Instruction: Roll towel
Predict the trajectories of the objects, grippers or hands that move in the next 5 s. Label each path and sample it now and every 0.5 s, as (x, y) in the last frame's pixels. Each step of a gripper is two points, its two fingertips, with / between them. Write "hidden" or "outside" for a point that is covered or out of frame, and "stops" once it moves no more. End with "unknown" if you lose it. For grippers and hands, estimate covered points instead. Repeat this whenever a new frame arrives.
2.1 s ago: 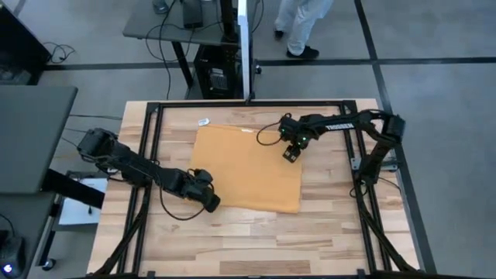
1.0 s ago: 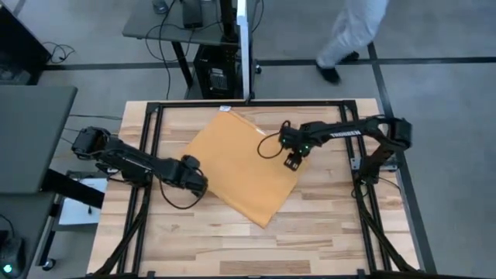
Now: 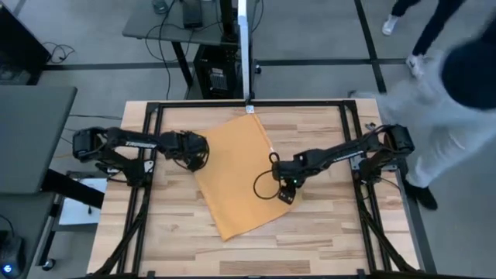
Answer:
orange towel: (239, 174) (239, 174) (239, 173) (237, 171) (236, 170) (236, 170) (236, 171) (236, 174) (235, 176) (233, 178) (232, 180)
robot's left gripper: (185, 148)/(190, 153) (189, 152)/(195, 156) (187, 148)/(193, 152) (185, 134)/(190, 139) (204, 132)/(207, 139) (213, 183)/(215, 193) (221, 211)/(223, 220) (217, 224)/(219, 234) (216, 225)/(218, 235) (213, 229)/(214, 239) (208, 237)/(209, 246)
robot's right gripper: (283, 195)/(287, 188) (286, 194)/(290, 187) (283, 198)/(288, 193) (275, 199)/(279, 193) (271, 183)/(273, 176) (280, 202)/(280, 193) (281, 217)/(280, 208) (283, 218)/(281, 208) (274, 221)/(271, 211) stops

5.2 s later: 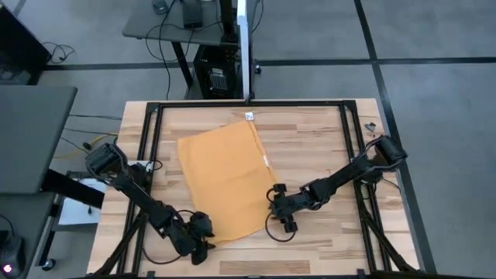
robot's left gripper: (214, 239)/(215, 248) (229, 233)/(230, 243) (221, 243)/(222, 254) (215, 240)/(219, 250) (214, 244)/(217, 255) (215, 246)/(219, 256) (213, 239)/(217, 249) (213, 239)/(216, 249) (214, 239)/(217, 249) (215, 231)/(218, 241) (217, 242)/(217, 243)
robot's right gripper: (271, 217)/(269, 208) (278, 208)/(275, 198) (290, 219)/(287, 210) (281, 217)/(278, 208) (281, 214)/(278, 205) (279, 212)/(277, 203) (281, 222)/(278, 213) (283, 226)/(280, 217) (281, 221)/(278, 213) (281, 220)/(278, 212) (281, 217)/(281, 215)

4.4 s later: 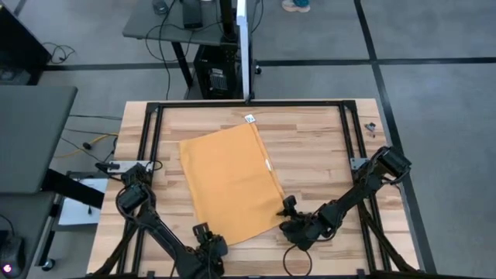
orange towel: (233, 184) (231, 189) (229, 193) (228, 194) (227, 197) (227, 202) stops
robot's left gripper: (214, 233)/(218, 242) (216, 239)/(217, 240) (216, 259)/(216, 259) (208, 257)/(208, 257) (198, 257)/(198, 257) (201, 262)/(201, 264) outside outside outside (204, 272)/outside (202, 273)/outside
robot's right gripper: (281, 220)/(278, 211) (281, 219)/(280, 215) (287, 224)/(287, 224) (287, 233)/(287, 233) (280, 238)/(280, 238) (283, 243)/(283, 241) (287, 249)/(282, 238) (290, 253)/(284, 242) (287, 251)/(282, 239) stops

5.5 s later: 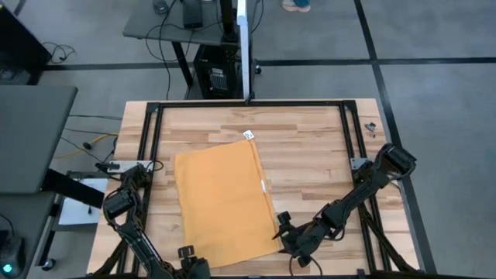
orange towel: (228, 203) (227, 202) (227, 202) (227, 201) (227, 201) (225, 211) (224, 213) (224, 212) stops
robot's left gripper: (200, 263)/(202, 272) (201, 261)/(203, 269) (200, 260)/(202, 268) (202, 261)/(203, 264) (202, 264)/(202, 264) outside outside (201, 263)/(201, 263) (199, 257)/(199, 257) (195, 250)/(196, 252) (191, 236)/(194, 241)
robot's right gripper: (279, 252)/(274, 241) (272, 250)/(268, 239) (275, 242)/(272, 234) (275, 242)/(274, 238) (276, 242)/(276, 241) (287, 258)/(287, 258) (284, 250)/(284, 250) (279, 232)/(279, 232) (272, 219)/(272, 219) (272, 215)/(271, 212) (267, 210)/(264, 202)

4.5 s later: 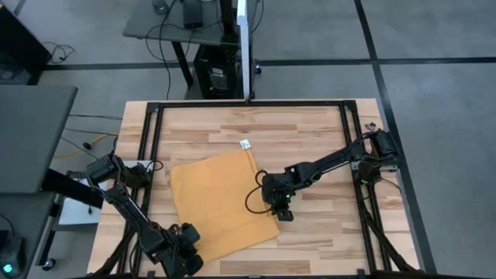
orange towel: (223, 208) (223, 208) (225, 205) (229, 196) (232, 190) stops
robot's left gripper: (195, 250)/(196, 252) (191, 236)/(194, 241) (190, 216)/(195, 220) (193, 196)/(196, 201) (201, 187)/(204, 193) (204, 198)/(204, 205) (197, 230)/(195, 241) (189, 230)/(189, 239) (189, 222)/(190, 230) stops
robot's right gripper: (272, 215)/(271, 212) (267, 210)/(264, 202) (259, 202)/(258, 194) (266, 201)/(266, 194) (268, 199)/(270, 192) (260, 207)/(260, 199) (266, 241)/(265, 227) (256, 244)/(256, 231) (257, 246)/(256, 233) (257, 240)/(257, 228) (261, 239)/(261, 227)

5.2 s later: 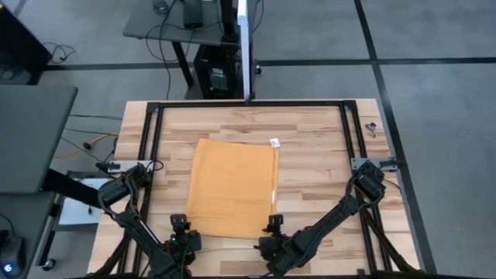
orange towel: (232, 190) (231, 187) (230, 184) (232, 191) (234, 198) (236, 203) (236, 201) stops
robot's left gripper: (191, 223)/(193, 231) (196, 222)/(197, 230) (196, 217)/(197, 223) (193, 227)/(193, 227) (192, 246)/(192, 246) (194, 236)/(194, 236) (201, 220)/(201, 220) (201, 218)/(201, 218) (201, 217)/(201, 217) (201, 218)/(201, 218) (203, 214)/(203, 215)
robot's right gripper: (263, 242)/(263, 230) (262, 230)/(262, 220) (263, 227)/(262, 222) (264, 234)/(264, 234) (267, 254)/(267, 254) (268, 253)/(268, 253) (269, 232)/(269, 232) (267, 225)/(268, 225) (271, 219)/(272, 217) (255, 225)/(255, 222) (259, 229)/(260, 226)

